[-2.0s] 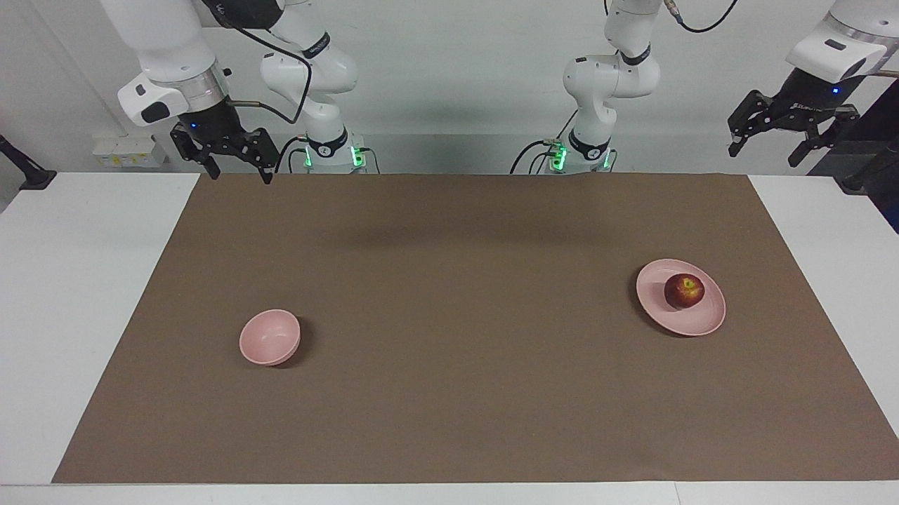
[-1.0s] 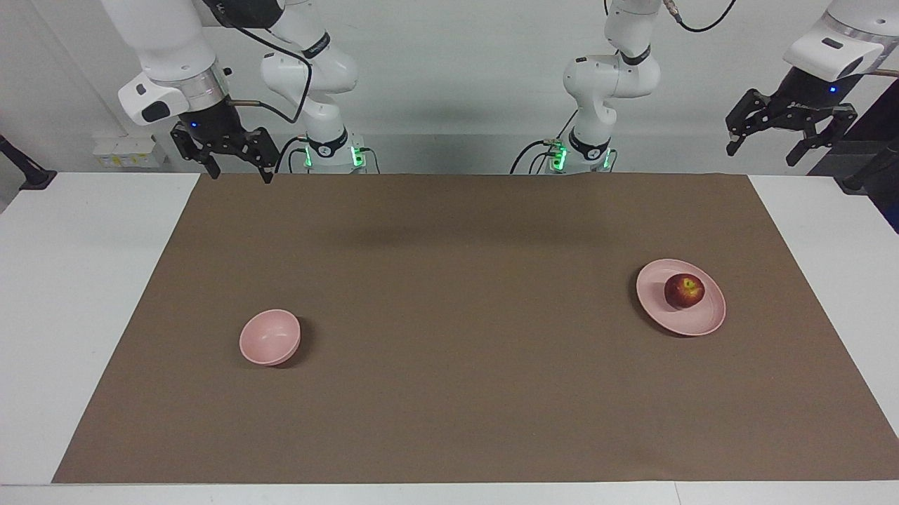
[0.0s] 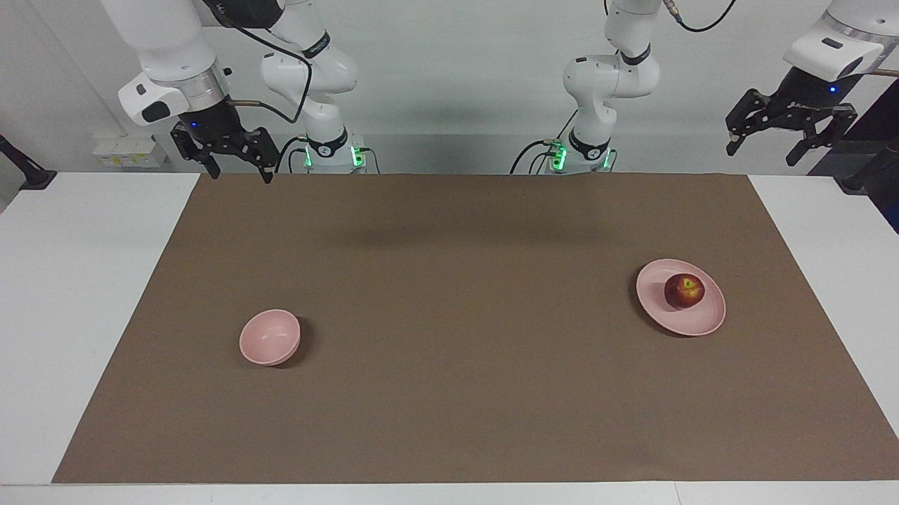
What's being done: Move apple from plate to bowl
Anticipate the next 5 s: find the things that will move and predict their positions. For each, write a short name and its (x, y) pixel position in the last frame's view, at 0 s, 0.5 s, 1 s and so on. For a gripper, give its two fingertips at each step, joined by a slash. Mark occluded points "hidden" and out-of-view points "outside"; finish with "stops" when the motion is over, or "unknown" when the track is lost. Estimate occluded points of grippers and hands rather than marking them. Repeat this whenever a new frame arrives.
robot's left gripper: (733, 152)/(789, 161) (732, 152)/(788, 161) (732, 152)/(788, 161) (734, 152)/(790, 161) (728, 200)/(783, 208) (688, 256)/(734, 264) (670, 280)/(712, 285) (672, 290)/(712, 293) (666, 287)/(706, 290) (665, 293)/(705, 295) (670, 296)/(703, 297)
robot's right gripper: (218, 174)/(267, 179) (218, 174)/(267, 179) (218, 174)/(267, 179) (218, 174)/(268, 178) (220, 174)/(269, 178) (220, 174)/(270, 178) (220, 174)/(270, 178) (221, 174)/(270, 178) (220, 174)/(270, 178) (246, 172)/(290, 176) (307, 172)/(335, 185)

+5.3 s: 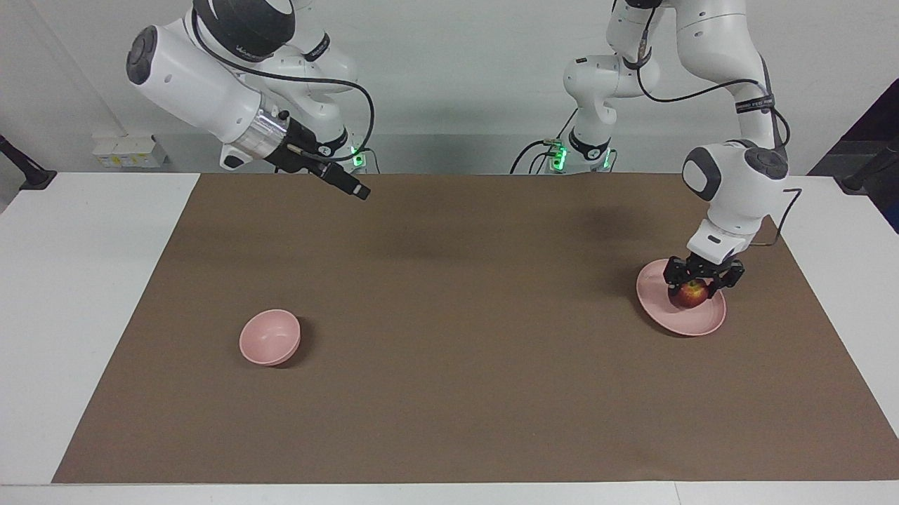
red apple: (688, 292) (689, 290) (589, 248) (547, 241) (497, 230) (488, 229) (481, 225) (479, 222) (480, 221) (469, 227) (424, 248)
robot's left gripper: (673, 295)/(707, 297) (663, 262)/(697, 268) (571, 246)/(601, 255) (529, 236)/(552, 250) (493, 226)/(511, 242) (484, 225)/(502, 242) (470, 218)/(489, 236) (469, 216)/(488, 235) (468, 212)/(492, 234) (467, 209)/(494, 232) (492, 213)/(524, 233)
robot's right gripper: (342, 177)/(366, 194) (399, 188)/(415, 211) (459, 200)/(464, 226) (464, 209)/(462, 239) (468, 228)/(467, 259) (474, 225)/(475, 255) (477, 221)/(480, 250) (481, 216)/(485, 240) (482, 215)/(485, 238) (476, 219)/(481, 241) (416, 251)/(418, 273)

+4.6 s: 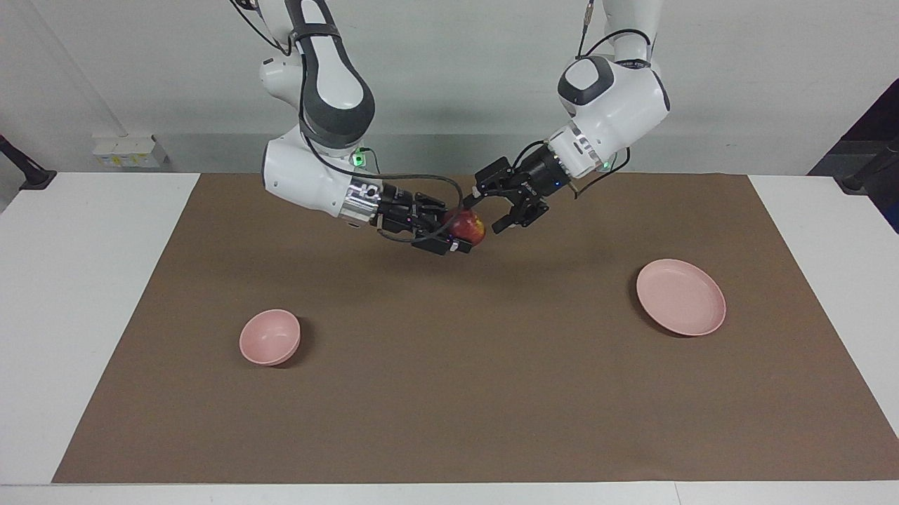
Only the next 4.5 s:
red apple: (465, 229) (414, 253) (336, 283) (281, 305) (264, 314) (261, 335) (274, 339) stops
robot's left gripper: (466, 208)/(493, 231) (505, 219)/(540, 237) (586, 241)/(629, 249) (638, 225)/(686, 232) (674, 200)/(727, 207) (710, 182)/(765, 188) (720, 170)/(775, 176) (718, 161)/(772, 169) stops
robot's right gripper: (468, 224)/(473, 245) (402, 257)/(403, 279) (328, 284)/(337, 303) (269, 306)/(290, 322) (243, 327)/(271, 340) (247, 336)/(276, 348) (243, 332)/(279, 347) (233, 302)/(273, 318) (213, 264)/(262, 271) (208, 186)/(260, 192)

